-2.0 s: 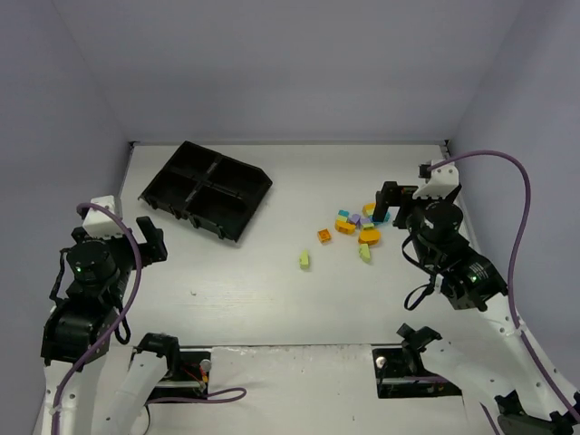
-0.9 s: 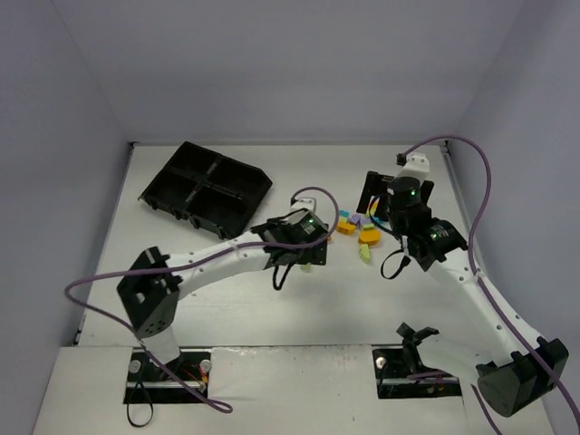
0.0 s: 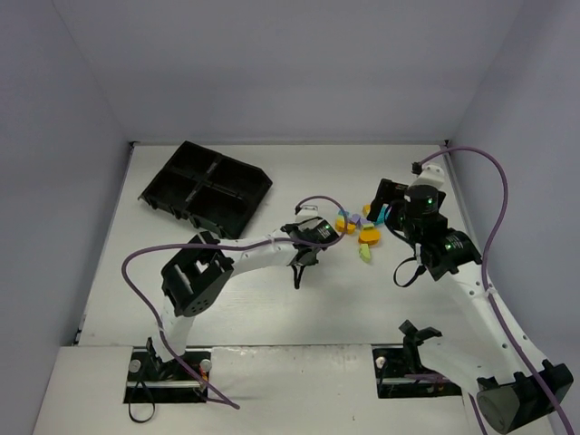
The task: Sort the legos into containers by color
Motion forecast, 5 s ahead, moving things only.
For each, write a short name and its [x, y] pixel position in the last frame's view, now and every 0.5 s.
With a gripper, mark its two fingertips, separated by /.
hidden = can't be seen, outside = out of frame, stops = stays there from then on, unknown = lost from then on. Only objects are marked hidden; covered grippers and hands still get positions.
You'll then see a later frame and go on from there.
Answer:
small square orange lego: hidden [324, 236] hidden hidden hidden hidden hidden hidden [251, 185] stops
robot's left gripper: [301, 257]/[305, 257] [235, 200]/[240, 199] [210, 214]/[229, 210] [272, 207]/[292, 216] [308, 228]/[322, 242] [321, 235]/[326, 241] [299, 219]/[304, 222] [235, 162]/[242, 162] [228, 174]/[245, 176] [224, 171]/[243, 172] [215, 217]/[234, 217]
robot's right gripper: [372, 204]/[405, 211] [368, 207]/[401, 212] [367, 209]/[400, 213] [367, 210]/[401, 212] [366, 213]/[399, 214] [368, 216]/[401, 217] [369, 216]/[403, 217] [366, 217]/[400, 219] [367, 217]/[400, 221] [361, 220]/[385, 224] [355, 214]/[361, 215]

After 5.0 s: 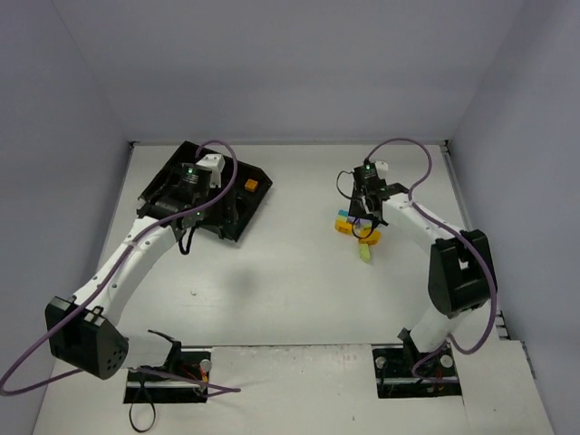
purple lego brick: [354, 219] hidden hidden hidden hidden [330, 188] [321, 189] hidden hidden hidden hidden
small lime green lego: [368, 227] [370, 227] hidden [380, 228] [380, 228] hidden hidden hidden hidden hidden hidden
lavender lego brick: [365, 220] hidden hidden [380, 222] [380, 222] hidden hidden hidden hidden hidden hidden
robot's left gripper: [215, 216]/[235, 216] [212, 223]/[231, 223] [211, 227]/[230, 227] [211, 227]/[230, 227] [211, 229]/[230, 229] [234, 214]/[251, 214] [286, 194]/[300, 193] [314, 194]/[326, 192] [323, 194]/[326, 194] [260, 172]/[264, 172] [195, 157]/[199, 155]
robot's right gripper: [355, 213]/[362, 215] [350, 218]/[355, 220] [348, 220]/[359, 224] [347, 218]/[364, 220] [349, 217]/[356, 217] [333, 195]/[340, 192] [318, 197]/[324, 192] [317, 201]/[323, 195] [317, 204]/[324, 197] [317, 203]/[346, 188] [320, 201]/[349, 194]

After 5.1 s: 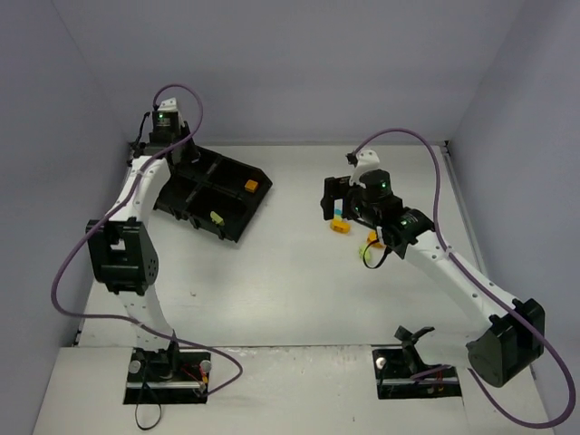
lime green lego brick: [217, 217] [217, 217] [217, 217] [217, 217] [217, 217] [217, 217] [214, 215] [206, 213] stops
curved lime green lego: [364, 253] [364, 253] [364, 253] [364, 253] [364, 253] hidden [241, 194] [233, 212] stops
robot's left gripper: [193, 155]/[196, 153] [196, 161]/[201, 160] [191, 159]/[203, 155] [228, 156]/[243, 155] [248, 184]/[262, 184] [206, 168]/[221, 166] [180, 180]/[197, 177] [182, 184]/[199, 182] [212, 187]/[228, 186] [230, 192]/[245, 192] [231, 192]/[246, 192]
robot's right gripper: [322, 201]/[352, 195] [351, 204]/[377, 207] [351, 239]/[373, 244] [353, 251]/[372, 255] [351, 245]/[355, 245] [279, 190]/[283, 189] [223, 199]/[226, 196] [224, 200]/[236, 192] [319, 193]/[334, 195] [335, 214]/[354, 221] [329, 216]/[352, 225]

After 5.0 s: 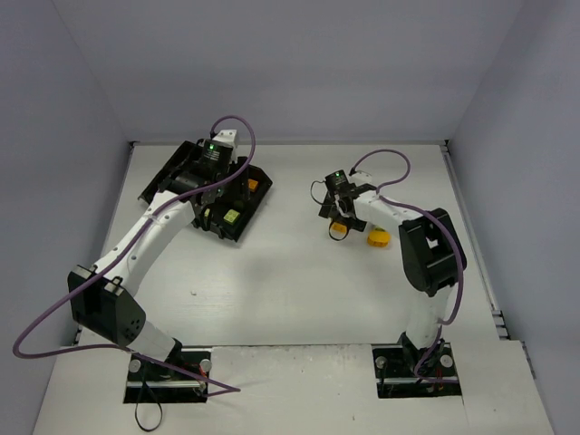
small teal lego brick: hidden hidden hidden [304, 205] [301, 206] [300, 208] [295, 206] [257, 189] [184, 183] [179, 201] hidden
long orange lego brick: [340, 226] [338, 227] [334, 225] [317, 216] hidden hidden hidden hidden hidden hidden hidden
robot's left gripper: [231, 192]/[246, 192] [232, 193]/[247, 193] [238, 194]/[252, 194] [273, 195]/[285, 195] [294, 201]/[304, 201] [300, 204]/[304, 204] [297, 206]/[301, 207] [271, 191]/[275, 191] [170, 182]/[175, 179] [169, 189]/[184, 182] [238, 179]/[252, 175]
robot's right gripper: [329, 217]/[351, 226] [329, 220]/[348, 227] [325, 227]/[343, 229] [304, 210]/[319, 200] [301, 216]/[314, 202] [300, 216]/[314, 202] [300, 220]/[313, 205] [305, 231]/[318, 217] [305, 231]/[318, 217] [305, 231]/[318, 217] [298, 222]/[310, 207]

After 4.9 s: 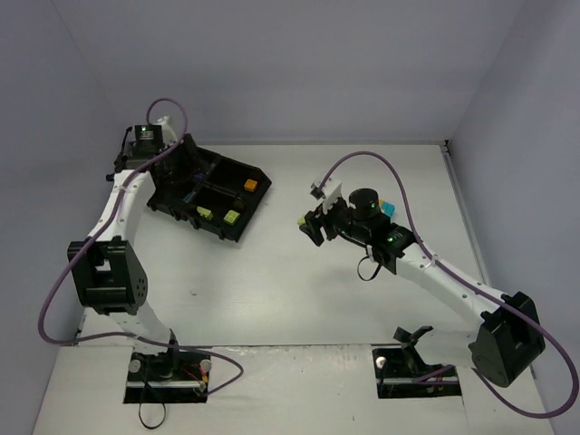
square lime green lego: [303, 221] [299, 218] [299, 220] [301, 222] [300, 222] [298, 219] [297, 220] [283, 208] [250, 171] [226, 191] [219, 212]
long orange lego brick: hidden [310, 215] [310, 215] [311, 216] [311, 215] [309, 213] [309, 213] [310, 223] [311, 228] [311, 228] [307, 226]
robot's left gripper: [197, 177]/[213, 170] [278, 206]/[289, 204] [294, 221]/[305, 220] [305, 223]/[308, 222] [302, 219]/[306, 219] [301, 217]/[304, 217] [299, 216]/[303, 216] [285, 206]/[288, 205] [249, 168]/[255, 168] [224, 187]/[230, 187] [215, 204]/[235, 202]
robot's right gripper: [300, 226]/[313, 211] [296, 223]/[307, 207] [296, 225]/[307, 209] [299, 227]/[310, 211] [299, 227]/[312, 209] [300, 225]/[312, 209] [299, 224]/[311, 208] [305, 238]/[317, 223] stops

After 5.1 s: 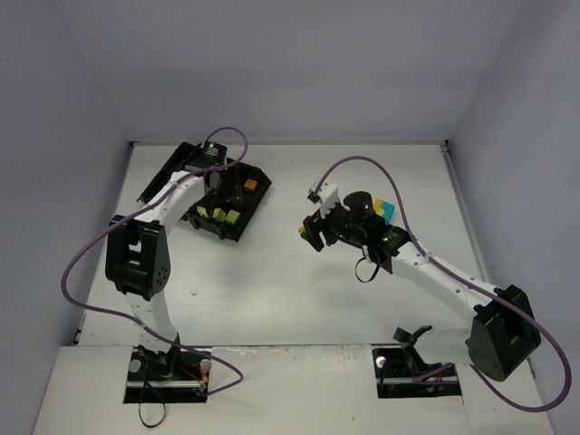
long orange lego brick: [306, 226] [303, 217] [302, 217] [303, 217] [280, 198] [254, 183] [228, 182] [224, 182] [224, 184] hidden hidden
rounded orange lego: hidden hidden hidden hidden hidden [379, 238] [379, 238] [379, 238] [379, 238] [363, 234] [328, 214]
robot's left gripper: [214, 204]/[236, 202] [263, 191]/[281, 189] [295, 211]/[308, 211] [306, 219]/[310, 220] [303, 214]/[307, 215] [250, 176]/[256, 176] [233, 176]/[246, 175] [225, 173]/[247, 170] [227, 184]/[251, 181] [250, 194]/[274, 194] [283, 193]/[302, 198]
robot's right gripper: [302, 233]/[315, 219] [298, 226]/[309, 211] [297, 224]/[308, 209] [297, 226]/[308, 210] [300, 223]/[316, 207] [332, 208]/[360, 202] [355, 221]/[384, 228] [365, 233]/[394, 243] [363, 233]/[386, 239] [356, 229]/[373, 230] [315, 215]/[328, 203]

